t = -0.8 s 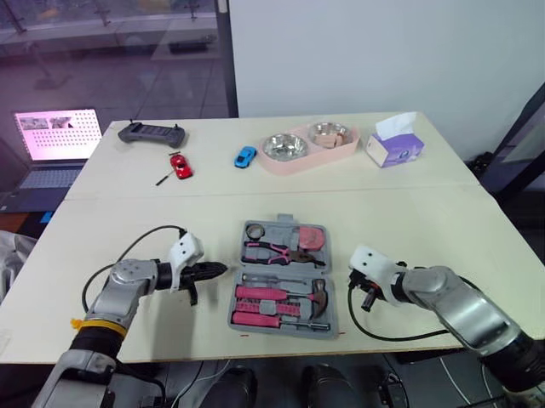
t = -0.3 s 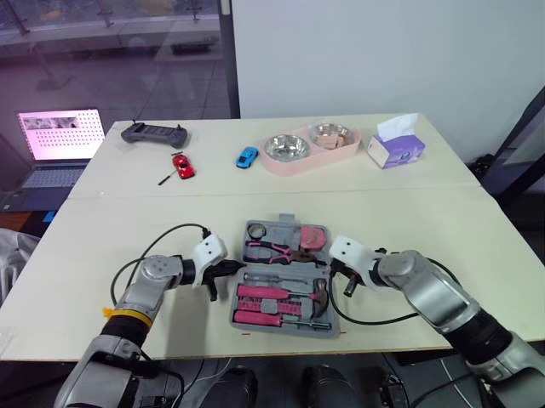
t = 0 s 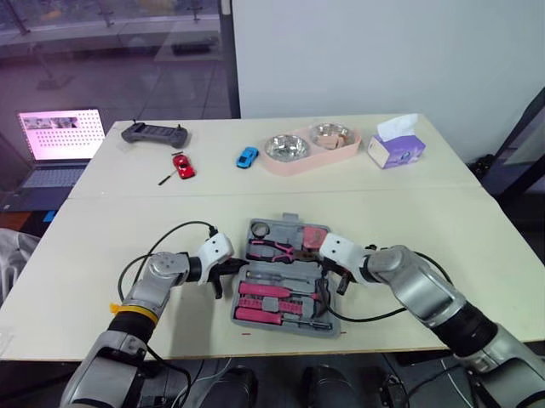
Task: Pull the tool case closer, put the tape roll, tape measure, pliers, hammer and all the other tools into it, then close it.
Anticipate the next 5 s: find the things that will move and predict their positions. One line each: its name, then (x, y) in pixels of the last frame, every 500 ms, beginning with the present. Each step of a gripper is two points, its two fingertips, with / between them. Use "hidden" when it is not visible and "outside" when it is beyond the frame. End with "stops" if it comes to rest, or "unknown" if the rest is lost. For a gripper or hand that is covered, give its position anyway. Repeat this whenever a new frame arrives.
grey tool case: (287, 278) (287, 281) (281, 286) (280, 291) (280, 293) (280, 293) (281, 293) (286, 294) stops
left gripper: (249, 262)/(247, 264) (248, 267)/(246, 269) (241, 275)/(239, 278) (240, 280)/(238, 283) (239, 282)/(238, 285) (232, 285)/(231, 287) (202, 277)/(200, 279) (214, 287)/(213, 290) (238, 303)/(237, 306) (262, 315)/(261, 318) (267, 320)/(265, 322)
right gripper: (319, 263)/(320, 260) (317, 266)/(318, 263) (311, 268)/(312, 265) (309, 271)/(310, 268) (309, 272)/(310, 269) (323, 271)/(324, 269) (353, 249)/(354, 247) (354, 243)/(355, 242) (348, 244)/(349, 242) (335, 254)/(356, 235) (321, 256)/(342, 243)

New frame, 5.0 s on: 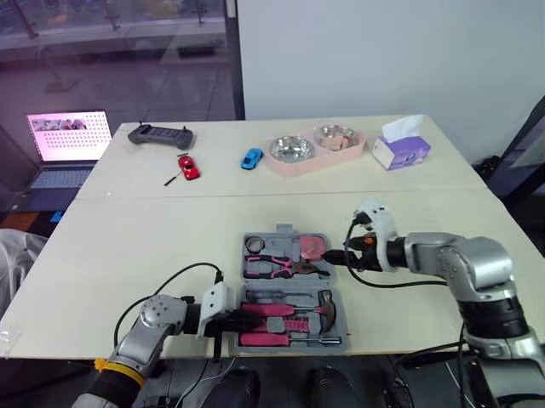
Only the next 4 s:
grey tool case: (290, 295) (287, 294) (284, 294) (280, 294) (278, 291) (280, 293) (282, 296) (284, 305) (285, 320)
left gripper: (267, 320)/(265, 322) (264, 319)/(262, 321) (260, 318)/(259, 321) (256, 319)/(254, 322) (255, 320)/(253, 323) (237, 314)/(235, 317) (214, 306)/(213, 309) (191, 296)/(189, 298) (171, 284)/(169, 286)
right gripper: (321, 256)/(342, 243) (309, 252)/(322, 245) (298, 248)/(305, 245) (292, 243)/(299, 241) (294, 236)/(302, 233) (301, 245)/(312, 237) (311, 258)/(325, 243) (334, 271)/(347, 246) (367, 282)/(376, 246)

